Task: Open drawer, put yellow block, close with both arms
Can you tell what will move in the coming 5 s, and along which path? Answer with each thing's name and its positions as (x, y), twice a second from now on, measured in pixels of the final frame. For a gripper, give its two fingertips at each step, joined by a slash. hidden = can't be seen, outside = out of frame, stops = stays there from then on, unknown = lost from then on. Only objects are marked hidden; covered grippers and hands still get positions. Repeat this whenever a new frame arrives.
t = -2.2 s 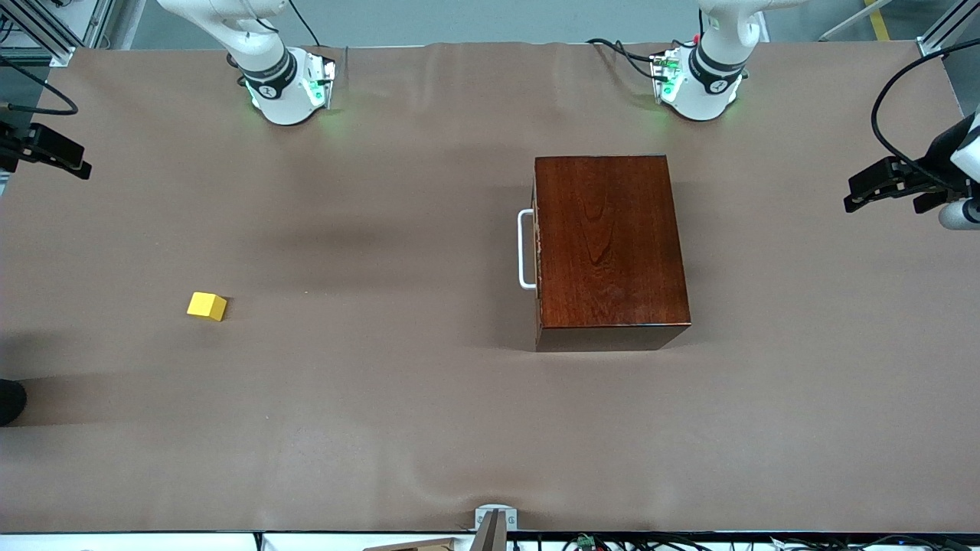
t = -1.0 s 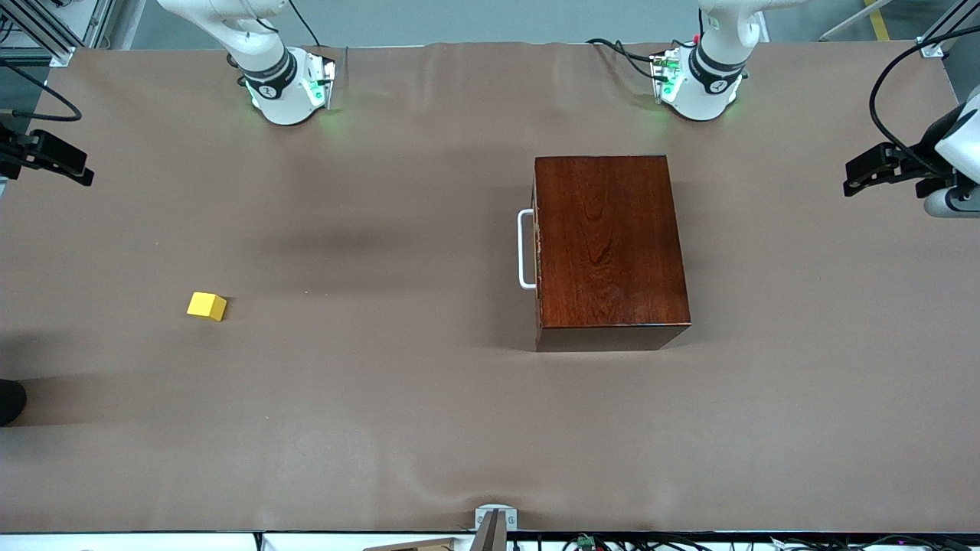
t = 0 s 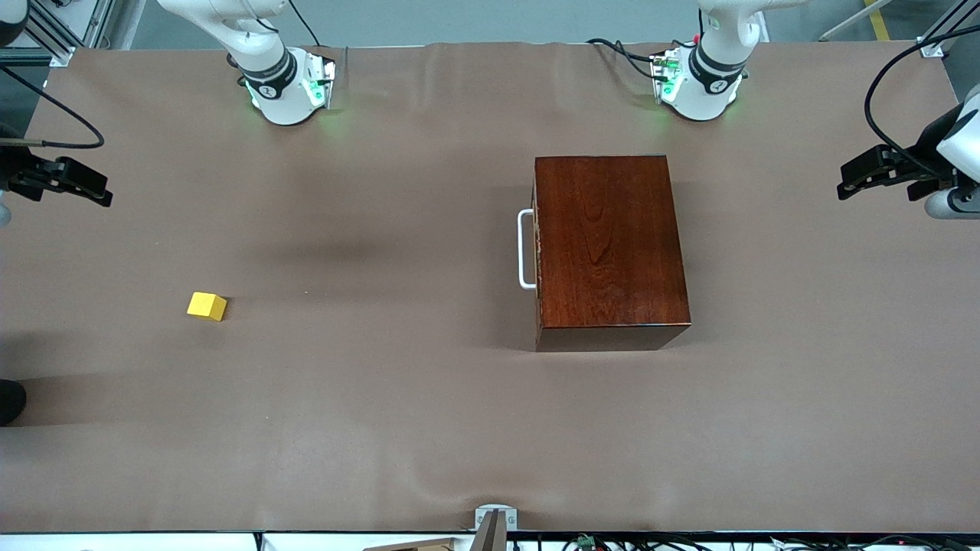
robot's left gripper: (842, 194)/(907, 195) (841, 196)/(906, 196) (839, 198)/(904, 198) (743, 211)/(803, 200) (599, 214)/(653, 197) (508, 213)/(560, 202) (471, 231)/(519, 223) (480, 245)/(524, 239) (481, 246)/(523, 242) (480, 247)/(522, 243) (463, 255)/(505, 253)
robot's right gripper: (44, 195)/(107, 200) (48, 199)/(111, 204) (56, 209)/(117, 214) (67, 219)/(126, 224) (78, 232)/(135, 236) (72, 249)/(128, 254) (75, 273)/(128, 277) (95, 296)/(144, 300) (104, 309)/(152, 313) (139, 305)/(180, 312) (165, 307)/(203, 315)

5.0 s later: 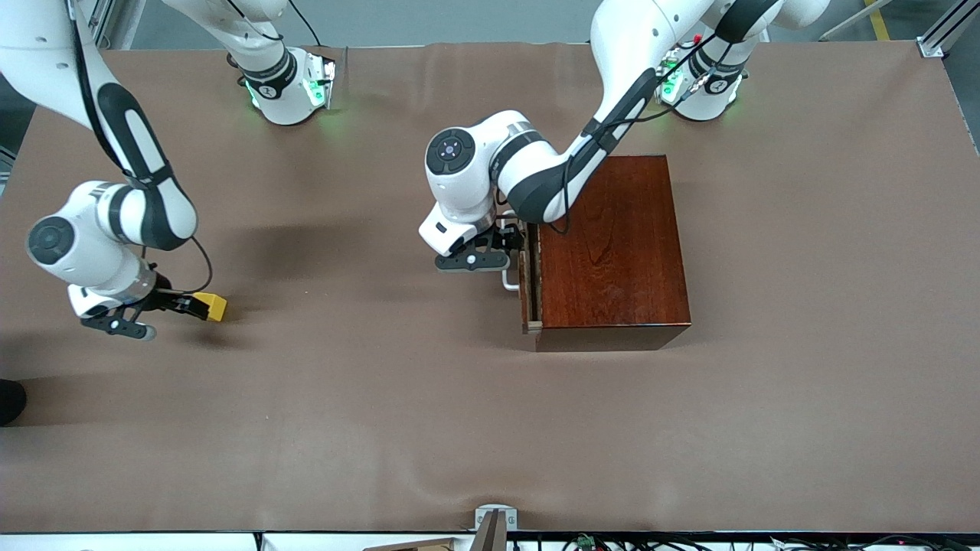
yellow block: (207, 306) (206, 306) (205, 306) (203, 307) (200, 308) (194, 308) (183, 311) (167, 315) (155, 317) (135, 314) (149, 313)
wooden drawer with white handle: (585, 251) (578, 251) (577, 251) (576, 251) (569, 251) (555, 251) (548, 251) (538, 251) stops
robot's left gripper: (462, 255)/(505, 253) (457, 255)/(500, 253) (456, 256)/(499, 253) (456, 255)/(499, 256) (453, 255)/(496, 256) (434, 253)/(477, 256) (428, 249)/(471, 253) (418, 248)/(462, 253) (411, 238)/(455, 243) (483, 213)/(538, 208) (665, 210)/(727, 198)
robot's right gripper: (166, 307)/(203, 315) (181, 304)/(216, 314) (196, 302)/(217, 308) (194, 303)/(216, 307) (189, 305)/(211, 308) (184, 305)/(206, 307) (175, 308)/(199, 309) (156, 313)/(180, 312) (144, 316)/(169, 315) (124, 316)/(151, 312) (119, 312)/(148, 301)

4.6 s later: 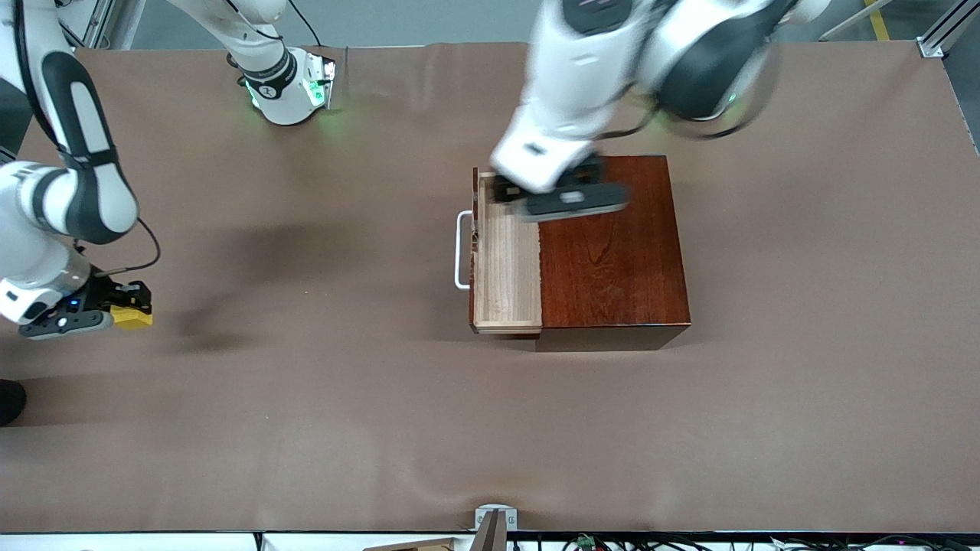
yellow block: (132, 314) (152, 313) (223, 292) (312, 264) (412, 235) (477, 223) (499, 236) (505, 243) stops
robot's left gripper: (515, 210)/(572, 201) (702, 212)/(766, 201) (807, 221)/(867, 208) (809, 225)/(870, 215) (821, 223)/(885, 219) (822, 214)/(886, 213) (816, 214)/(880, 214) (815, 214)/(879, 214) (814, 213)/(878, 213) (783, 181)/(844, 186) (715, 144)/(777, 160)
robot's right gripper: (119, 314)/(146, 309) (126, 313)/(156, 301) (212, 304)/(238, 284) (272, 295)/(289, 265) (408, 252)/(408, 223) (485, 230)/(479, 204) (499, 249)/(494, 224) (506, 260)/(503, 236) (510, 271)/(506, 233) (510, 266)/(507, 223) (430, 298)/(444, 250)

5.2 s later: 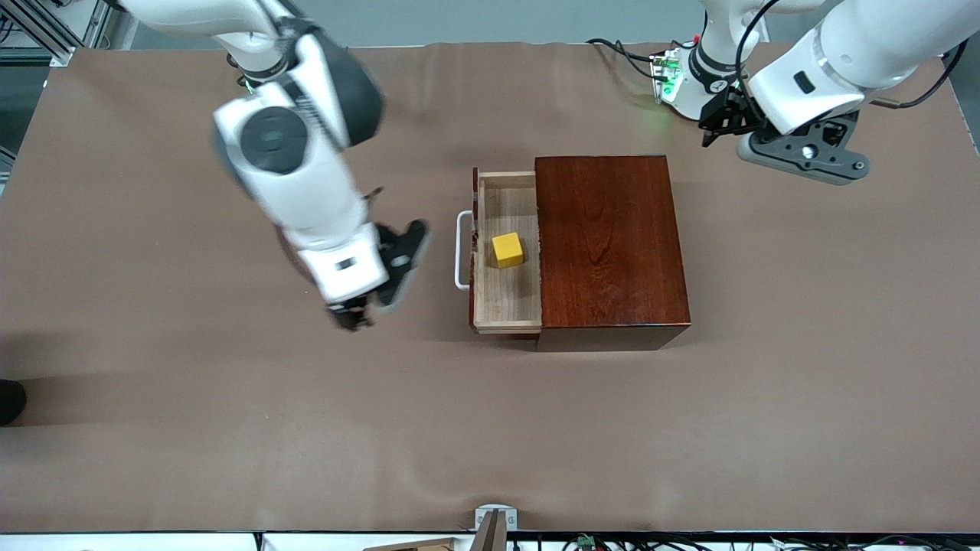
wooden drawer with white handle: (536, 251) (536, 251) (536, 251) (536, 251) (536, 251) (541, 251) (560, 251) (581, 251) (599, 251) stops
robot's left gripper: (705, 142)/(767, 159) (588, 149)/(639, 182) (460, 167)/(481, 216) (432, 200)/(437, 243) (446, 220)/(449, 260) (467, 222)/(471, 262) (488, 222)/(491, 262) (509, 222)/(512, 263) (528, 221)/(533, 262) (496, 223)/(511, 260) (567, 205)/(622, 226)
robot's right gripper: (368, 322)/(392, 273) (220, 338)/(270, 296) (90, 299)/(155, 270) (7, 233)/(73, 221) (26, 206)/(87, 205) (45, 198)/(102, 202) (29, 194)/(87, 198) (45, 196)/(104, 198) (53, 197)/(115, 198) (44, 197)/(106, 199) (20, 198)/(85, 203)

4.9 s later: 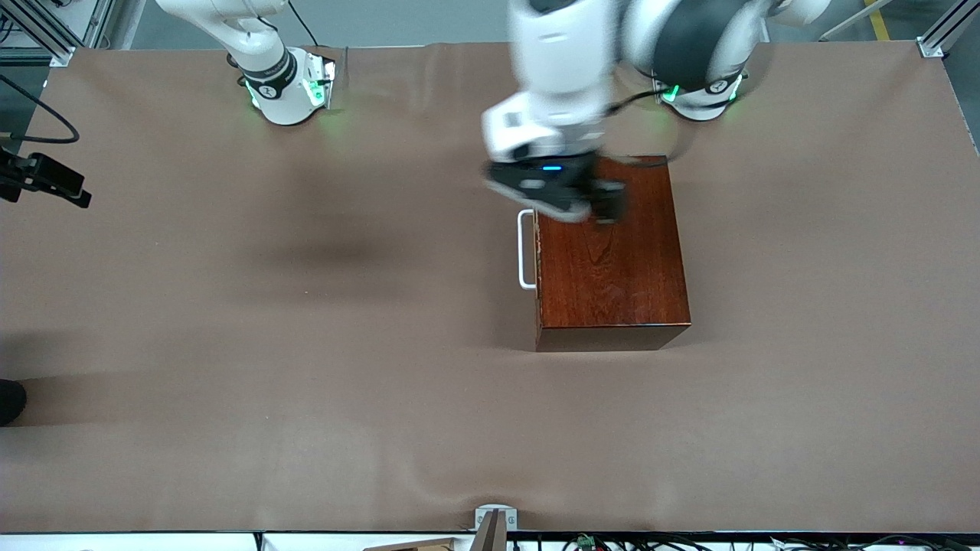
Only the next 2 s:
robot's left gripper: (542, 204)/(593, 227) (725, 227)/(794, 227) (819, 245)/(878, 235) (814, 214)/(876, 214) (813, 214)/(875, 215)
robot's right gripper: (21, 196)/(86, 202) (14, 204)/(73, 211) (71, 206)/(126, 212) stops

